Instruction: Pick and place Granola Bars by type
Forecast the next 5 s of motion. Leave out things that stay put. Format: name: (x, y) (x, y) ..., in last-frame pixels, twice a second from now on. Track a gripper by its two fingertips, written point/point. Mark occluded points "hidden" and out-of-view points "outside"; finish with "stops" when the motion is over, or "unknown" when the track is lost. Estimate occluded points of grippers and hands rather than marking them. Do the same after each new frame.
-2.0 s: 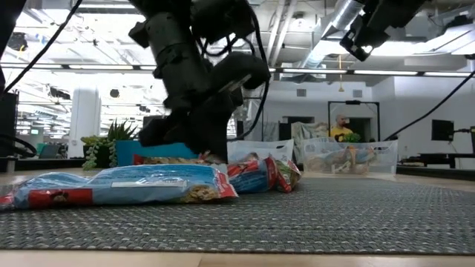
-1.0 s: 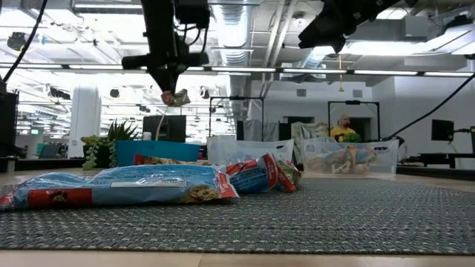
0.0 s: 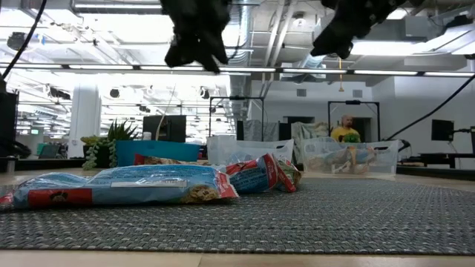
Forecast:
granola bar in blue and red wrapper: (209, 173) (209, 173) (209, 173) (221, 158) (233, 105) (172, 87) (165, 131) hidden hidden hidden hidden
robot's left gripper: (220, 73)/(226, 65) (198, 80)/(198, 70) (175, 175)/(175, 173) (176, 174)/(176, 173) (217, 105)/(217, 105) (164, 84)/(164, 84) (152, 108)/(156, 108) (179, 99)/(189, 97) (205, 37)/(207, 25) (151, 74)/(147, 59) (155, 167)/(149, 161)
robot's right gripper: (314, 46)/(311, 53) (324, 43)/(320, 51) (324, 43)/(320, 51) (352, 9)/(340, 24) (335, 17)/(325, 29) (298, 35)/(297, 41) (302, 50)/(303, 55) (303, 48)/(304, 54) (332, 24)/(323, 35) (359, 13)/(346, 28) (362, 15)/(350, 30)

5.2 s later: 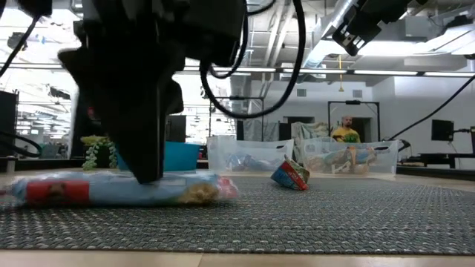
granola bar in blue and red wrapper: (121, 189) (138, 171) (173, 141) (171, 91) hidden hidden hidden hidden hidden hidden hidden
robot's left gripper: (156, 180)/(151, 178) (149, 183)/(148, 183) (196, 138)/(196, 138) (184, 86)/(184, 86) (180, 92)/(180, 92) (170, 98)/(172, 98) (200, 92)/(206, 90) (241, 77)/(247, 73) (241, 43)/(247, 39) (213, 54)/(213, 54) (156, 38)/(156, 37)
robot's right gripper: (362, 15)/(350, 30) (362, 15)/(349, 30) (362, 15)/(349, 30) (345, 30)/(336, 42) (298, 37)/(299, 42) (300, 43)/(301, 48) (301, 39)/(300, 44) (317, 47)/(315, 54) (314, 90)/(315, 98) (294, 121)/(301, 129) (276, 155)/(285, 159)

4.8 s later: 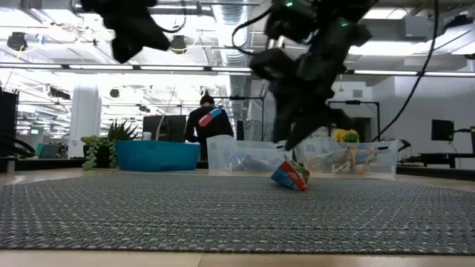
granola bar in blue and red wrapper: (291, 175) (292, 175) (293, 174) (285, 165) (245, 124) (207, 80) (195, 49) (195, 50) (176, 83) (158, 112) hidden
robot's left gripper: (173, 48)/(173, 47) (148, 25)/(147, 24) (143, 27)/(143, 26) (141, 30)/(140, 29) (141, 35)/(140, 34) (150, 53)/(152, 38) (191, 57)/(196, 34) (198, 51)/(201, 37) (185, 79)/(186, 77) (156, 115)/(159, 113) (157, 125)/(165, 121)
robot's right gripper: (278, 142)/(287, 148) (278, 146)/(288, 148) (285, 133)/(304, 137) (285, 170)/(304, 171) (273, 166)/(275, 167) (208, 75)/(208, 75) (197, 41)/(197, 41) (196, 39)/(196, 40) (204, 35)/(206, 39) (229, 31)/(231, 36) (233, 26)/(234, 31)

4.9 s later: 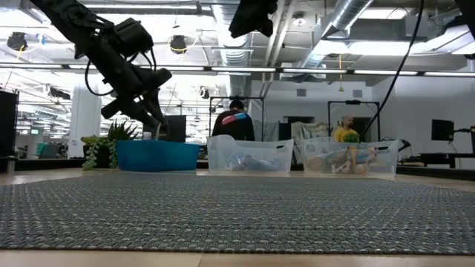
robot's left gripper: (156, 126)/(163, 122) (166, 115)/(174, 107) (191, 86)/(196, 76) (197, 76)/(201, 66) (208, 37)/(209, 22) (206, 22)/(208, 6) (210, 13)/outside (207, 14)/outside (195, 12)/outside (116, 42)/(101, 21) (91, 49)/(70, 31)
robot's right gripper: (231, 31)/(233, 35) (263, 15)/(262, 20) (313, 2)/(311, 9) outside outside outside outside (397, 45)/(390, 50) (383, 60)/(378, 65) stops

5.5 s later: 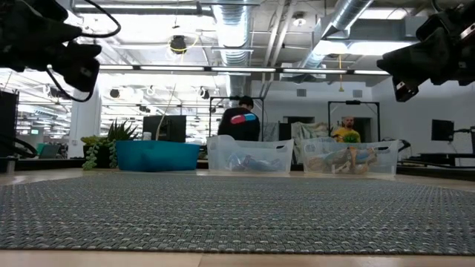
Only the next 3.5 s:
robot's left gripper: (98, 48)/(80, 33) (110, 52)/(95, 41) (116, 57)/(105, 47) stops

